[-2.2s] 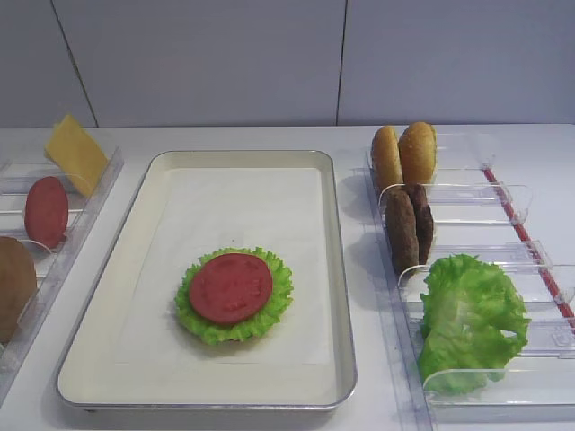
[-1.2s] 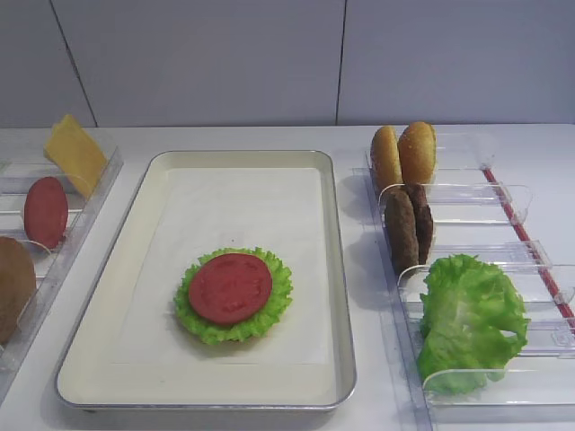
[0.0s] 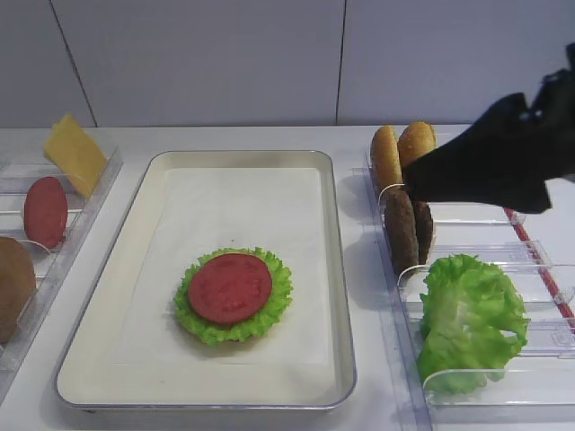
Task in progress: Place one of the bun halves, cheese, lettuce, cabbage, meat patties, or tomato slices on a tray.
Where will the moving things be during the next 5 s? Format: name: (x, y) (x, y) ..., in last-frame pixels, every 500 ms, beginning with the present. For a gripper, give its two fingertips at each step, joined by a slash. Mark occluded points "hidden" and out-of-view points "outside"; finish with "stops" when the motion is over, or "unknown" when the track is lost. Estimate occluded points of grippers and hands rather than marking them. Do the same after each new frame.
brown meat patty: (401, 232) (401, 232) (401, 232) (401, 232) (401, 232) (402, 232) (404, 231) (408, 226) (411, 222) (399, 210) (384, 197)
robot's right gripper: (418, 177)/(458, 162) (375, 202)/(423, 189) (365, 222)/(414, 214) (360, 222)/(408, 215) (366, 228)/(410, 222) (386, 222)/(410, 219) (396, 221)/(410, 219) (398, 223)/(412, 220) (408, 207)/(422, 205) (419, 175)/(434, 174) (434, 146)/(450, 146)

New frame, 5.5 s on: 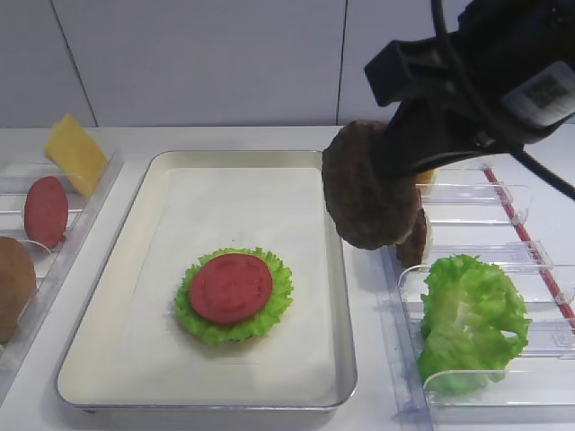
brown meat patty: (370, 185) (300, 235) (242, 204) (208, 182) (209, 216) (211, 246) (215, 262) (222, 274) (224, 275) (228, 278) (232, 282)
robot's right gripper: (377, 158)/(391, 158) (311, 223)/(325, 224) (230, 141)/(241, 150) (225, 152)/(235, 160) (231, 194)/(240, 201) (229, 223)/(237, 229) (231, 241)/(239, 248) (236, 251)/(244, 256) (237, 251)/(245, 256) (236, 252)/(252, 262) (230, 242)/(263, 262)

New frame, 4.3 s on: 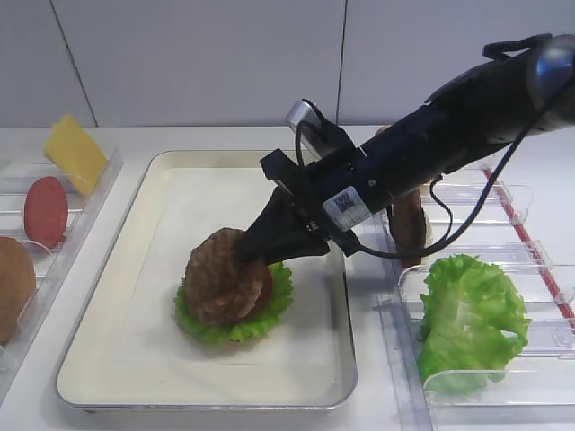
robot's right gripper: (240, 254)/(248, 259) (229, 244)/(261, 264) (237, 224)/(272, 239) (266, 192)/(303, 198) (362, 122)/(401, 106) (457, 41)/(511, 18) outside outside outside stops

